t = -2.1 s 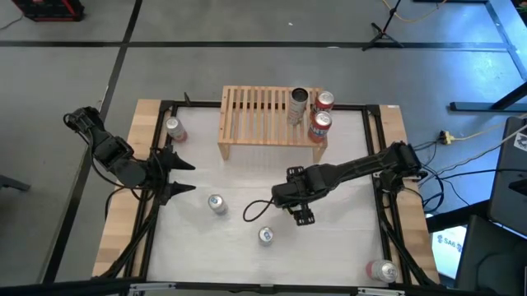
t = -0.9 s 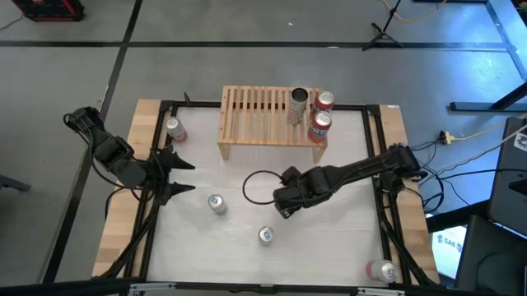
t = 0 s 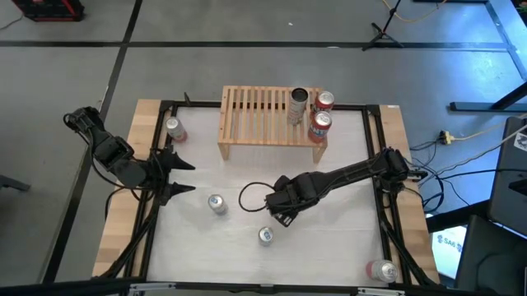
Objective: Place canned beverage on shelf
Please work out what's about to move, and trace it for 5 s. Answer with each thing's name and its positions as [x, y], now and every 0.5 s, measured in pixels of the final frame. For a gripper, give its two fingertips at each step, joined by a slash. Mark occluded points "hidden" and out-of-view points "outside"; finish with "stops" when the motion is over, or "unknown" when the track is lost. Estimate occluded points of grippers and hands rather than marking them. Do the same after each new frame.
tall white can with black top: hidden hidden [274, 175] [291, 140] [292, 119] [292, 123] [294, 123] [296, 123] stops
robot's right gripper: [290, 207]/[298, 197] [282, 194]/[290, 183] [284, 178]/[290, 166] [302, 146]/[309, 133] [305, 121]/[310, 107] [302, 127]/[305, 114] [305, 129]/[307, 115] [306, 127]/[309, 114] [307, 126]/[310, 112] [306, 127]/[310, 111] [301, 123]/[306, 106]

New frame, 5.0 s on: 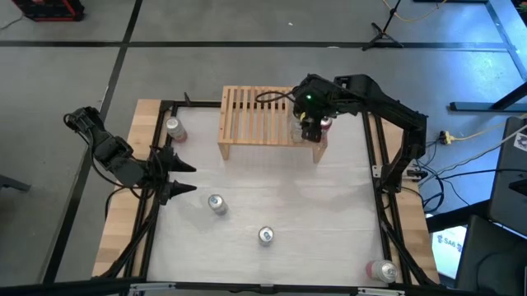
robot's left gripper: [197, 171]/[197, 188] [197, 171]/[197, 188] [198, 172]/[197, 188] [202, 188]/[200, 206] [204, 193]/[202, 209] [205, 191]/[203, 207] [205, 190]/[203, 208] [204, 193]/[201, 211] stops
robot's right gripper: [301, 123]/[306, 106] [301, 123]/[306, 106] [288, 136]/[293, 119] [284, 207]/[288, 187] [276, 242]/[274, 220] [267, 250]/[268, 231] [263, 242]/[272, 226] [259, 240]/[271, 219] [261, 240]/[273, 223] [262, 239]/[271, 225] [260, 235]/[265, 223]

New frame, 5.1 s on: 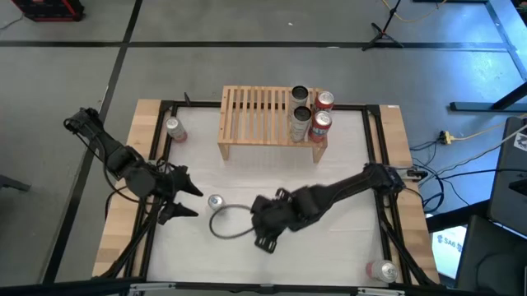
slim silver-blue can: hidden [263, 144] [271, 126] [277, 110] [276, 113] [276, 113] [275, 112] stops
robot's left gripper: [203, 196]/[199, 214] [205, 184]/[202, 202] [210, 166]/[212, 182] [210, 162]/[213, 177] stops
robot's right gripper: [260, 228]/[266, 216] [264, 172]/[269, 159] [274, 120]/[279, 109] [277, 110]/[283, 100] [277, 116]/[282, 106] [277, 116]/[284, 103] [274, 113]/[280, 101] [274, 113]/[280, 102] [271, 114]/[275, 103] stops

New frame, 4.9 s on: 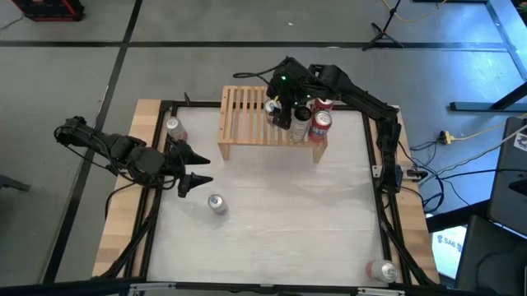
robot's left gripper: [211, 162]/[213, 178] [211, 162]/[213, 178] [211, 162]/[213, 178] [211, 162]/[213, 178] [211, 163]/[213, 178] [211, 163]/[213, 179] [211, 163]/[213, 178] [211, 162]/[213, 178] [211, 162]/[214, 177] [212, 162]/[214, 178] [201, 181]/[202, 195]
robot's right gripper: [271, 114]/[275, 101] [271, 114]/[275, 100] [274, 112]/[278, 99] [274, 111]/[279, 98] [274, 112]/[278, 99] [276, 113]/[280, 100] [275, 114]/[280, 99] [275, 114]/[281, 96] [271, 106]/[279, 87] [267, 110]/[275, 90] [256, 173]/[259, 150]

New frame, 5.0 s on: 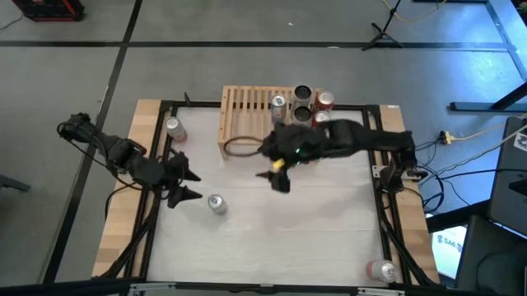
slim silver-blue can: [217, 205] [217, 205] [217, 205] [217, 205] [217, 205] [217, 205] [220, 201] [236, 180] [261, 145] [275, 125] [278, 123]
robot's left gripper: [201, 181]/[202, 195] [189, 204]/[189, 219] [178, 217]/[173, 233] [179, 215]/[175, 232] [182, 211]/[178, 228] [182, 211]/[179, 228] [182, 212]/[178, 229] [183, 212]/[179, 229] [191, 202]/[189, 218] [198, 194]/[199, 207] [201, 187]/[203, 200]
robot's right gripper: [256, 173]/[259, 150] [232, 197]/[234, 174] [207, 200]/[213, 179] [207, 209]/[214, 189] [208, 210]/[215, 191] [210, 211]/[217, 193] [211, 208]/[215, 196] [230, 181]/[234, 169] [261, 143]/[265, 130] [273, 124]/[273, 112] [276, 125]/[276, 112]

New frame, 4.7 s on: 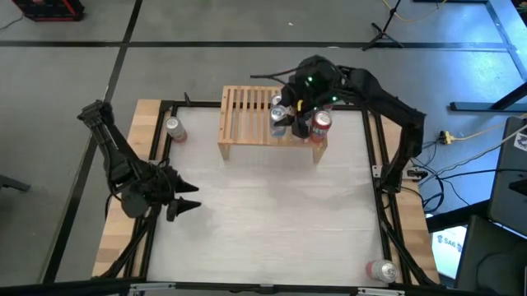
robot's left gripper: [199, 190]/[201, 204] [201, 186]/[204, 199] [202, 185]/[205, 198] [202, 185]/[205, 198] [202, 185]/[205, 198] [202, 185]/[205, 198] [202, 185]/[205, 198] [202, 186]/[205, 198] [202, 186]/[205, 198] [205, 165]/[208, 177] [179, 128]/[192, 137]
robot's right gripper: [275, 124]/[275, 112] [276, 128]/[276, 116] [273, 124]/[274, 112] [273, 127]/[274, 116] [273, 127]/[274, 116] [274, 127]/[275, 116] [274, 129]/[275, 114] [274, 129]/[275, 114] [275, 118]/[277, 102] [276, 145]/[275, 127] [273, 175]/[276, 158]

